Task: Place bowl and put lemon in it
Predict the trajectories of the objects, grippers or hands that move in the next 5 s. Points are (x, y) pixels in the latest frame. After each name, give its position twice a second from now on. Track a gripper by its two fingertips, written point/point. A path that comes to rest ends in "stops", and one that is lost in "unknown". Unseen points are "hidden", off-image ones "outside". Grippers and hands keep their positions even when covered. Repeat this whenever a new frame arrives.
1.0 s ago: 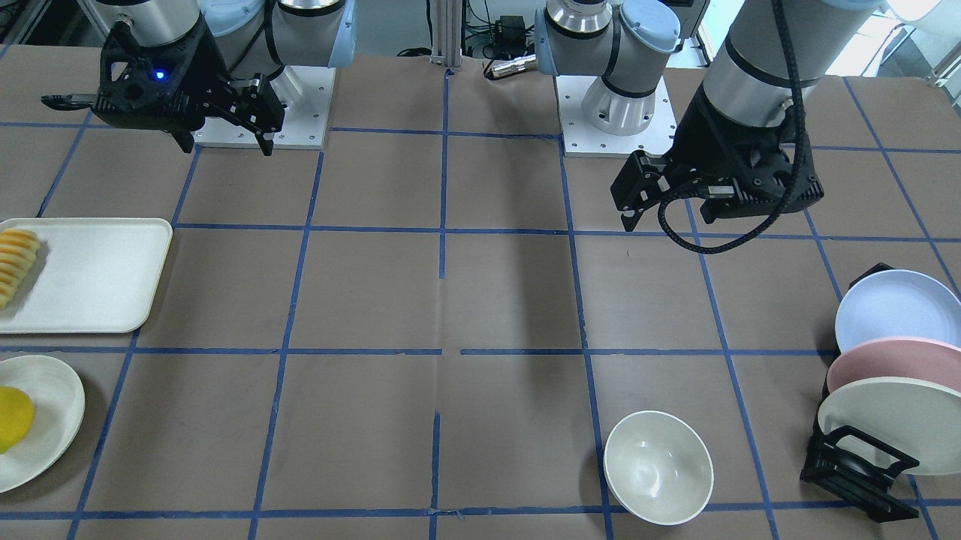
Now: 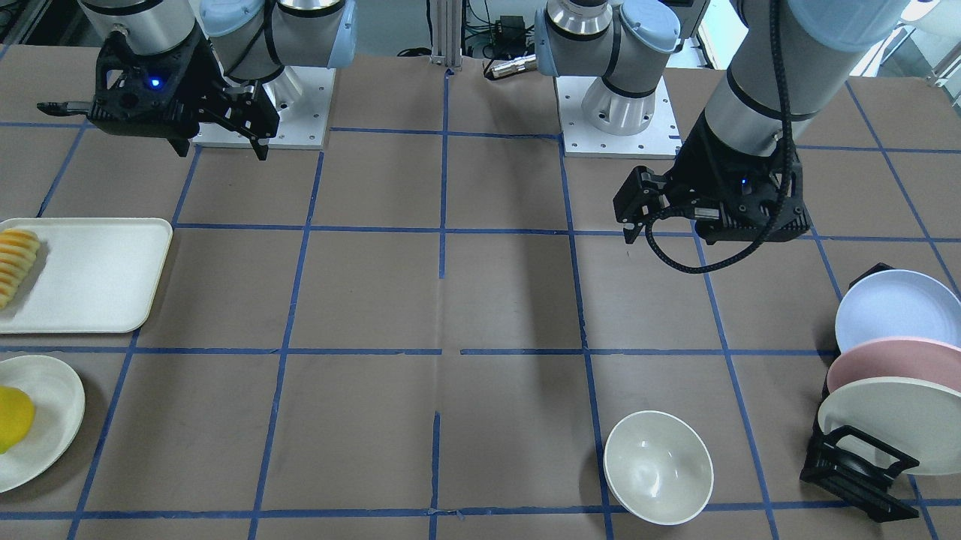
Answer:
white bowl: (658, 467) (658, 467) (658, 467) (659, 466) (662, 462) (666, 459) (655, 451) (627, 439) (563, 419) (464, 388) (410, 356)
yellow lemon: (7, 418) (7, 418) (7, 418) (7, 418) (7, 418) (7, 418) (7, 418) (7, 418) (7, 417) (4, 412) (2, 397)
robot's left gripper: (703, 239)/(630, 238) (693, 302)/(629, 303) (715, 391)/(655, 393) (748, 444)/(690, 447) (744, 452)/(691, 455) (714, 457)/(710, 457) (708, 456)/(708, 456) (688, 441)/(688, 441) (608, 417)/(608, 417) (475, 382)/(475, 382) (461, 350)/(461, 350)
robot's right gripper: (263, 157)/(190, 153) (221, 172)/(149, 165) (120, 222)/(47, 216) (48, 299)/outside outside outside (10, 405)/outside (20, 417)/outside (31, 413)/outside (23, 414)/outside (15, 391)/outside

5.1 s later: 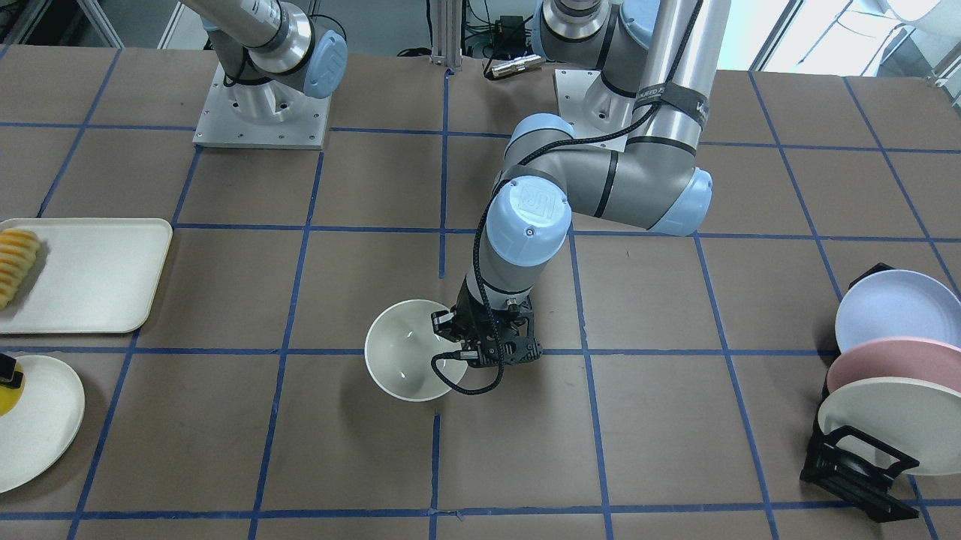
white bowl: (416, 349) (426, 345) (435, 340) stops
yellow lemon: (2, 390) (98, 375) (194, 361) (275, 351) (341, 346) (407, 340) (433, 339) (441, 340) stops
robot's left gripper: (466, 344)/(466, 344) (482, 333)/(482, 333) (488, 333)/(484, 333) (513, 315)/(471, 321) (572, 237)/(510, 246) (645, 165)/(575, 166) (653, 169)/(583, 167) (657, 185)/(586, 177) (658, 182)/(586, 174) stops
robot's right gripper: (17, 382)/outside (71, 361)/(19, 368) (199, 348)/(147, 351) (324, 334)/(273, 333) (390, 324)/(341, 322) (437, 327)/(391, 323) (462, 331)/(419, 326) (460, 329)/(418, 324) (460, 335)/(420, 330) (462, 336)/(416, 330) (457, 323)/(398, 316)

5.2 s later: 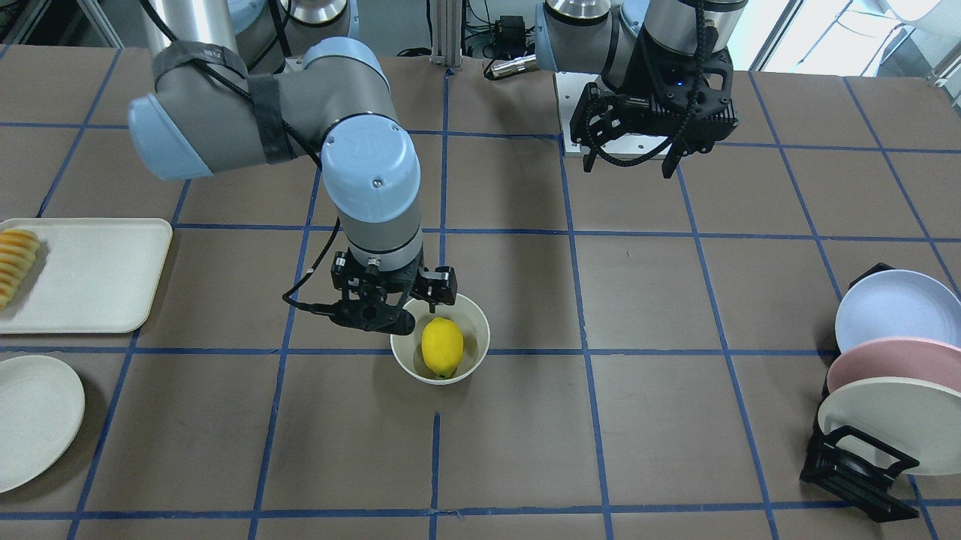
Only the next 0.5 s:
robot's right gripper: (432, 307)/(371, 298) (342, 241)/(274, 229)

